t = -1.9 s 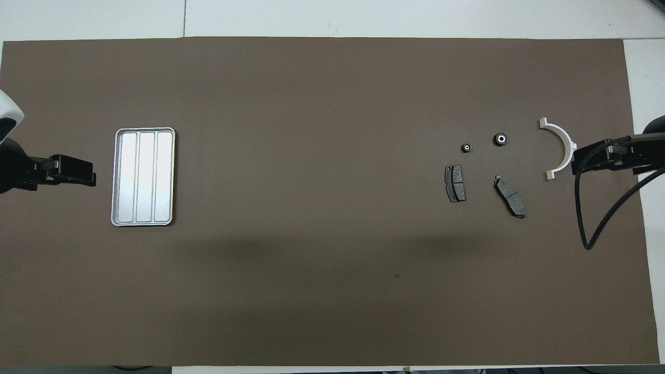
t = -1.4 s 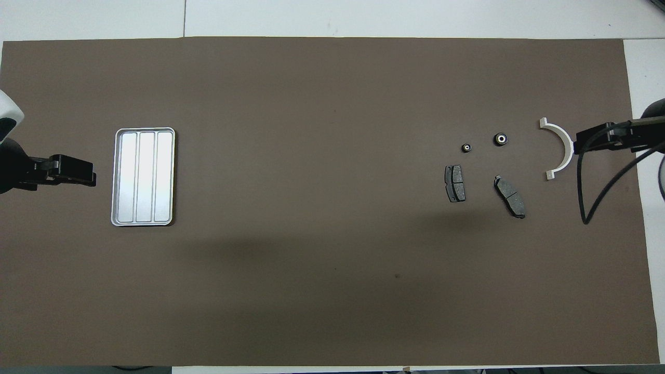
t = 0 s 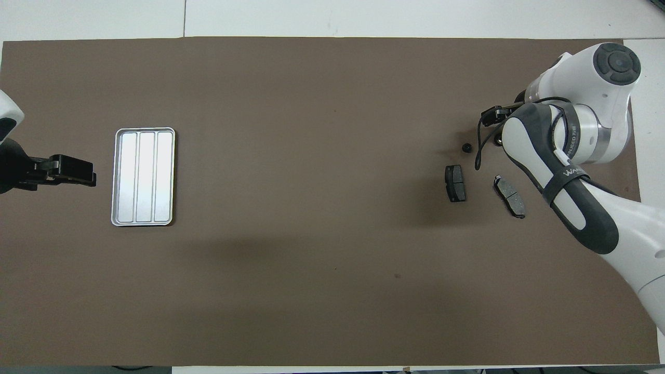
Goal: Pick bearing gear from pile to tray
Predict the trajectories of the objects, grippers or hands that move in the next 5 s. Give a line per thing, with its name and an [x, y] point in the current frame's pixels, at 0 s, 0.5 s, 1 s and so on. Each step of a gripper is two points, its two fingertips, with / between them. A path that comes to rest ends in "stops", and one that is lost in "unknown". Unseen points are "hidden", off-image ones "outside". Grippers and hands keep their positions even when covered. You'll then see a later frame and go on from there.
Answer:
larger black bearing gear: [500, 139] hidden hidden hidden hidden hidden hidden hidden hidden hidden [325, 182]
robot's right gripper: [523, 117]/[487, 121] [519, 128]/[485, 134] [516, 136]/[485, 141] [509, 134]/[496, 136] [472, 120]/[456, 120] [345, 170]/[329, 171] [325, 170]/[311, 171] [328, 174]/[314, 175] [331, 181]/[318, 182] [348, 175]/[313, 176] [435, 129]/[395, 134]

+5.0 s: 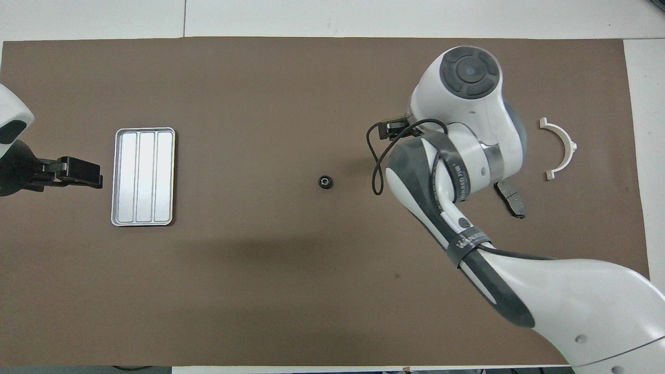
robot's left gripper: [96, 180]/[40, 184] [169, 173]/[118, 189] [274, 169]/[234, 187] [323, 159]/[291, 179] [327, 162]/[296, 181] [333, 174]/[304, 190] [336, 178]/[310, 193] [334, 179]/[312, 192] [332, 178]/[313, 190] [328, 180]/[317, 187] [312, 174]/[301, 181]
robot's right gripper: [431, 130]/[391, 135] [494, 107]/[453, 117] [503, 114]/[465, 125] [495, 128]/[459, 138] [494, 134]/[460, 145] [492, 136]/[458, 147] [488, 137]/[454, 148] [485, 141]/[453, 152] [475, 146]/[456, 152] [476, 139]/[467, 142] [486, 119]/[476, 121]

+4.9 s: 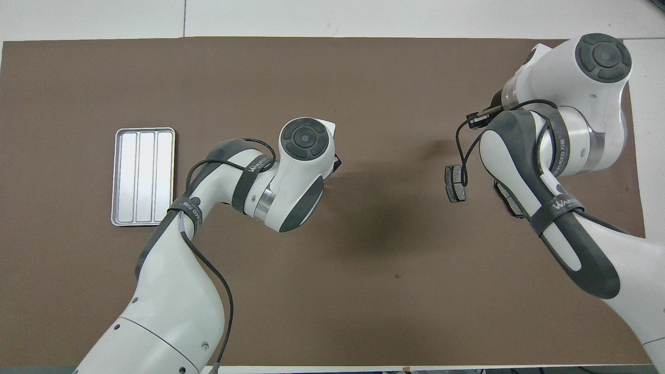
larger black bearing gear: hidden [223, 171] [160, 196] [149, 199] [140, 202] [148, 201] [151, 201] [153, 202] [153, 202] [153, 202] hidden
robot's left gripper: [319, 178]/[308, 185] [246, 166]/[232, 172] [168, 193]/[152, 195] [145, 193]/[131, 194] [146, 200]/[133, 201] [152, 198]/[139, 200] [155, 197]/[142, 199] [158, 200]/[144, 202] [161, 199]/[140, 201] [198, 168]/[168, 178] [299, 158]/[273, 174]
robot's right gripper: [485, 122]/[476, 124] [462, 115]/[452, 116] [363, 156]/[352, 157] [330, 166]/[319, 167] [326, 168]/[316, 169] [331, 178]/[322, 179] [338, 177]/[318, 178] [381, 140]/[342, 139] [500, 100]/[457, 111] [603, 133]/[549, 142] [611, 165]/[557, 173]

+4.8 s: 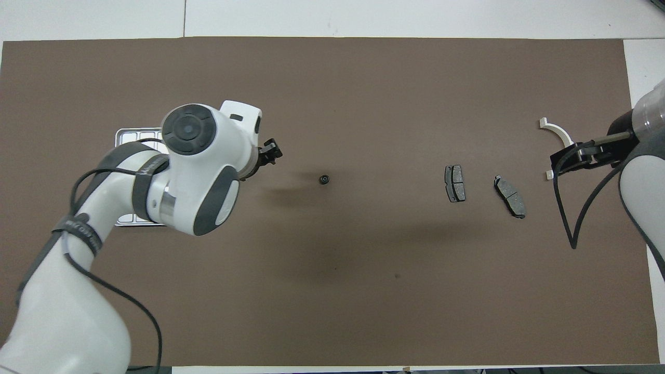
smaller black bearing gear: [325, 180] hidden hidden hidden hidden hidden hidden [190, 171] [163, 169] [150, 170] [151, 173]
robot's left gripper: [271, 159]/[243, 175] [334, 163]/[310, 179] [335, 159]/[311, 176] [334, 163]/[312, 178] [334, 165]/[314, 180] [330, 171]/[321, 177] [302, 169]/[295, 174] [200, 168]/[190, 172] [164, 166]/[154, 169] [153, 166]/[143, 168] [154, 168]/[145, 171]
robot's right gripper: [611, 161]/[557, 169] [613, 161]/[559, 168] [617, 161]/[563, 165] [625, 160]/[569, 165] [624, 160]/[569, 165] [625, 159]/[570, 164] [628, 159]/[573, 163] [629, 159]/[574, 163] [635, 158]/[579, 162] stops

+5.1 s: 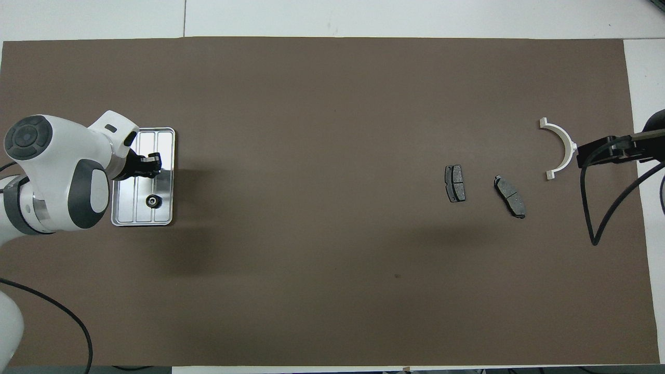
robot's left gripper: [153, 169]/[144, 171] [148, 170]/[139, 173] [150, 171]/[138, 174] [148, 163]/[129, 168] [184, 153]/[165, 160] [224, 157]/[198, 170] [181, 134]/[136, 154] [66, 171]/[6, 187] [60, 176]/outside [73, 165]/[13, 171] [80, 162]/[23, 168]

